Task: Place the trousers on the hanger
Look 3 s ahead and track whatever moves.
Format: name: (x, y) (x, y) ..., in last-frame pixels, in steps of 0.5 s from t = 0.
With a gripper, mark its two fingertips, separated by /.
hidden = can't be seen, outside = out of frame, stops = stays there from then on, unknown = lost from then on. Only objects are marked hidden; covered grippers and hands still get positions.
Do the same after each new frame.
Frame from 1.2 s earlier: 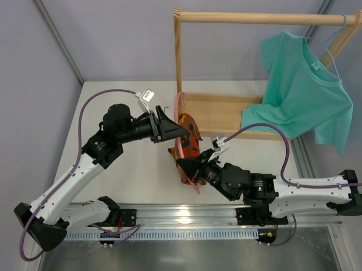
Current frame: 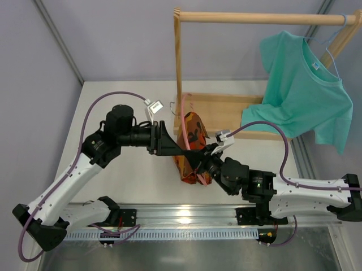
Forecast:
pink hanger: (188, 138) (203, 116) (217, 94) (229, 74) (230, 66) (232, 63) (234, 63)
orange camouflage trousers: (192, 148) (203, 130) (213, 111) (222, 95) (222, 91) (222, 86) (222, 82)
robot's left gripper: (178, 151)/(184, 152) (178, 138)/(183, 139) (179, 133)/(187, 133) (181, 134)/(188, 134) (182, 133)/(190, 133) (178, 130)/(189, 131) (160, 125)/(177, 127)
robot's right gripper: (185, 150)/(185, 150) (201, 139)/(202, 139) (218, 115)/(218, 115) (224, 73)/(224, 74) (226, 58)/(226, 59) (235, 70)/(237, 81) (247, 126)/(264, 135)

